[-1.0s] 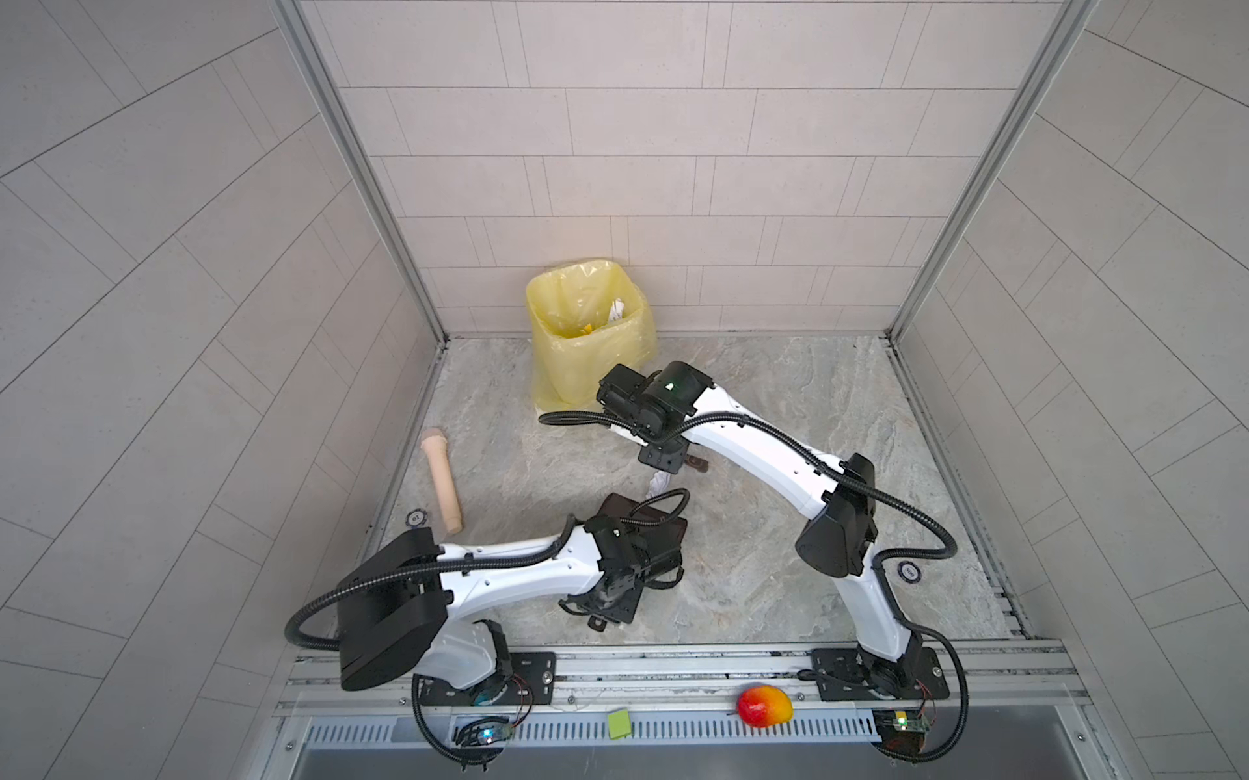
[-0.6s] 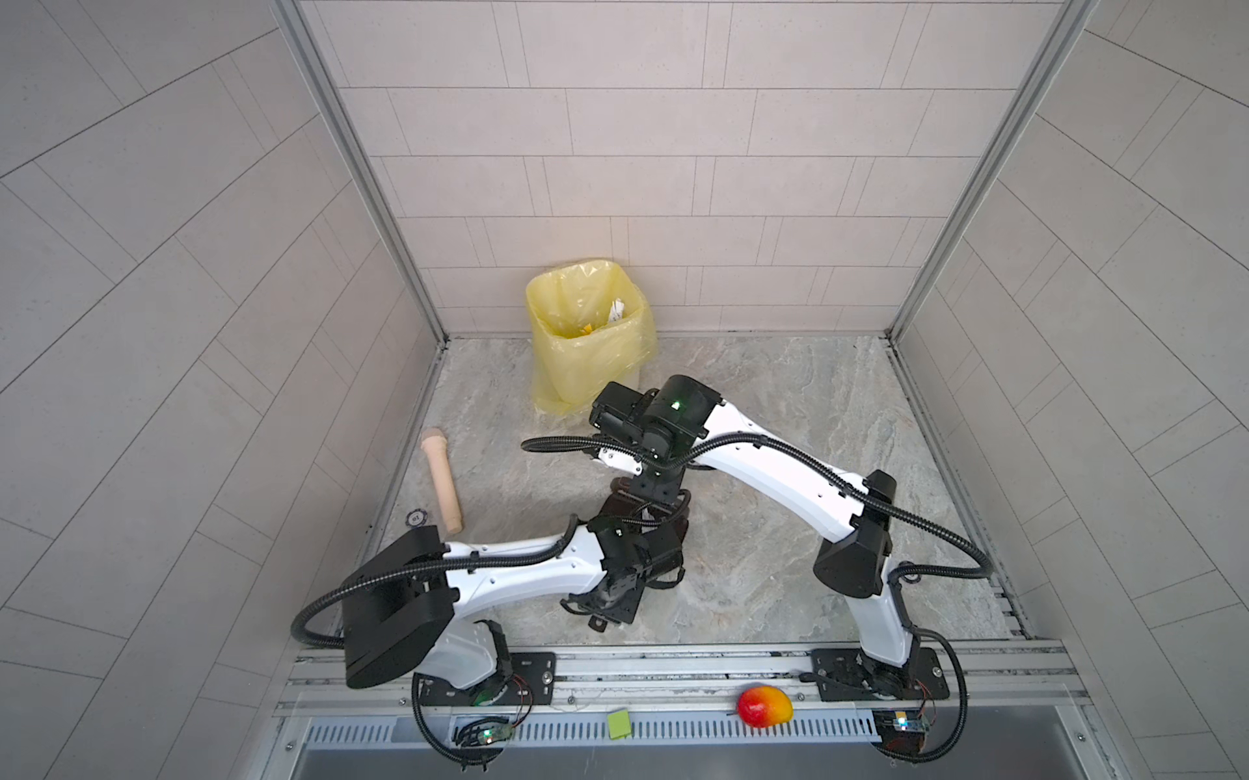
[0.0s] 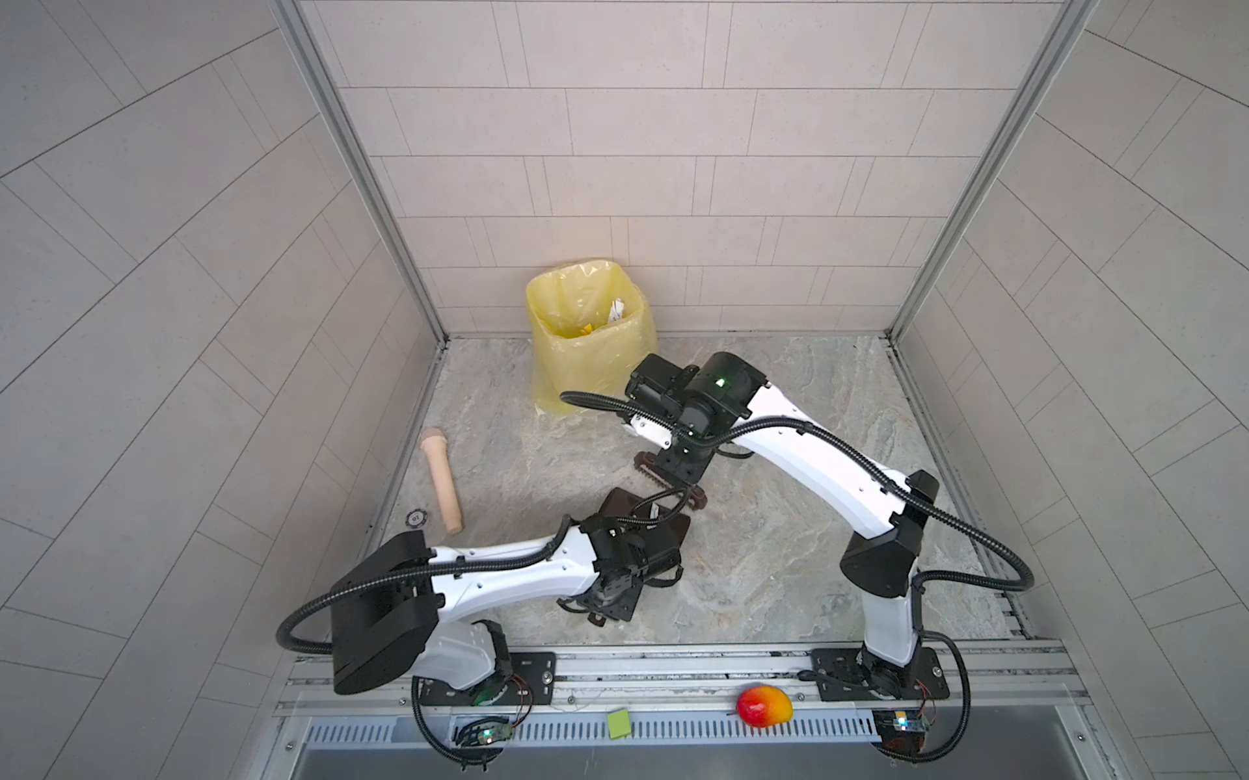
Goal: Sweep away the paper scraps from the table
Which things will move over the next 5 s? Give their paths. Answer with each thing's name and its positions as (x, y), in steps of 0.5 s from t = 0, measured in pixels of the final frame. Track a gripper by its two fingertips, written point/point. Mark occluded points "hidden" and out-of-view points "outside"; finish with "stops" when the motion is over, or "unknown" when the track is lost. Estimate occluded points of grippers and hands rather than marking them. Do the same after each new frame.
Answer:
dark brown dustpan: (640, 534) (638, 507) (595, 451) (542, 399) (502, 366) (501, 331) (530, 302) (542, 277) (567, 270) (576, 262) (572, 261)
brown hand brush: (673, 474) (722, 439) (750, 447) (774, 454) (777, 458) (781, 463) (780, 467) (778, 473) stops
white paper scrap: (656, 513) (658, 497) (620, 446) (574, 398) (532, 364) (523, 332) (552, 307) hidden hidden hidden hidden
left gripper: (621, 567)/(634, 571) (617, 540)/(630, 546) (574, 484)/(589, 490) (522, 432)/(538, 437) (478, 392)/(493, 398) (475, 349)/(488, 355) (504, 311)/(517, 320) (532, 288)/(541, 299) (567, 285)/(573, 298) stops
right gripper: (679, 458)/(687, 468) (734, 425)/(742, 435) (768, 437)/(772, 447) (798, 447)/(798, 456) (804, 450)/(804, 460) (810, 455)/(810, 465) (810, 458)/(810, 468) stops

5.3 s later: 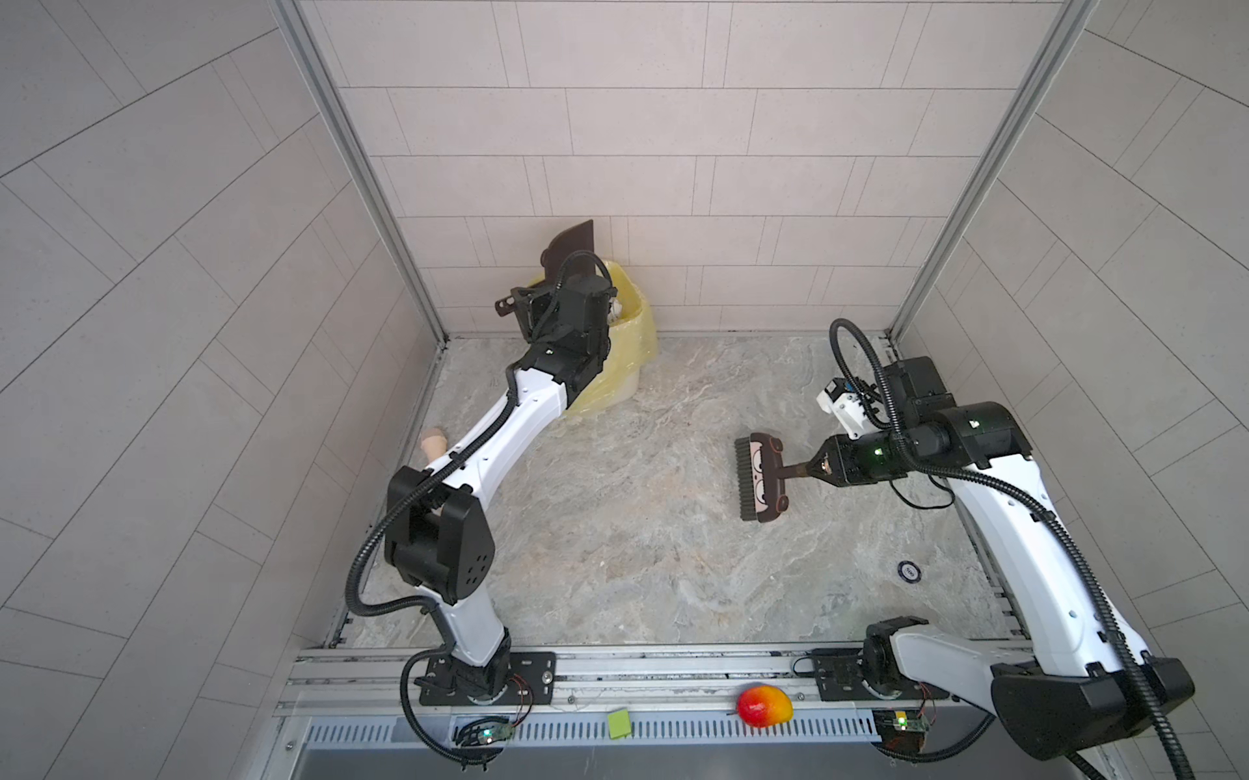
dark brown dustpan: (570, 263) (625, 266) (672, 401) (651, 455) (649, 474) (645, 484) stops
brown hand brush: (771, 476) (779, 451) (788, 437) (790, 458) (775, 474) stops
left gripper: (570, 287)/(576, 300) (614, 308)/(627, 316) (646, 432)/(659, 441) (628, 485)/(641, 493) (624, 501)/(638, 509) (621, 510)/(637, 516) (589, 498)/(608, 502) (542, 475)/(566, 477) (498, 454)/(527, 454) (502, 444)/(531, 444) (502, 443)/(531, 443)
right gripper: (806, 464)/(806, 474) (808, 445)/(808, 455) (816, 434)/(813, 445) (824, 463)/(822, 474) (824, 500)/(830, 515) (824, 502)/(831, 518) (820, 492)/(833, 503) (814, 476)/(835, 480) (808, 460)/(837, 458) stops

